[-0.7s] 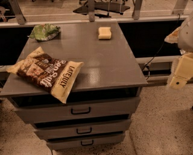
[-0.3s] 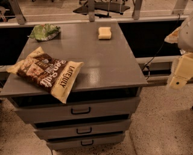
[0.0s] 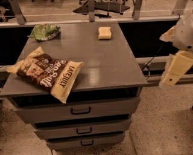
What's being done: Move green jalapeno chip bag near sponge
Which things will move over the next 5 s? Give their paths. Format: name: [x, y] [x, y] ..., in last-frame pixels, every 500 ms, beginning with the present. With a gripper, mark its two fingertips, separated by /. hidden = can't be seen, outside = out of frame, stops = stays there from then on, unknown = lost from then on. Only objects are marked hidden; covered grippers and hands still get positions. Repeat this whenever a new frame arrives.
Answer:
robot gripper with yellow fingers: [165, 87]/[162, 82] [135, 69]/[134, 64] [107, 49]/[106, 45] [103, 49]/[102, 44] [91, 47]/[90, 43] [77, 45]/[76, 42] [62, 44]/[61, 40] [53, 41]/[53, 37] [45, 37]/[46, 33] [47, 35]/[48, 32] [51, 30]/[52, 29]

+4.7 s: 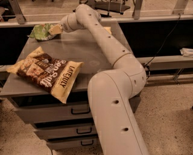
green jalapeno chip bag: [45, 32] [48, 31] [52, 31] [58, 30] [74, 28] [87, 27] [87, 28] [86, 28] [86, 28] [83, 32] [82, 33]
robot gripper with yellow fingers: [48, 33]/[49, 31] [53, 29]/[54, 28] [58, 26]/[58, 25] [64, 22]/[65, 21] [79, 18]/[80, 17] [92, 17]/[93, 16] [93, 19]/[94, 18] [93, 21]/[94, 19] [93, 21]/[94, 19] [89, 24]/[90, 22] [86, 28]/[87, 25]

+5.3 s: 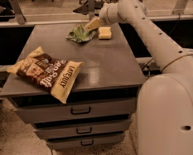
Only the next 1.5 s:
robot gripper with yellow fingers: [85, 30]/[86, 27] [99, 37]/[100, 33] [113, 44]/[114, 40] [123, 49]/[123, 45]

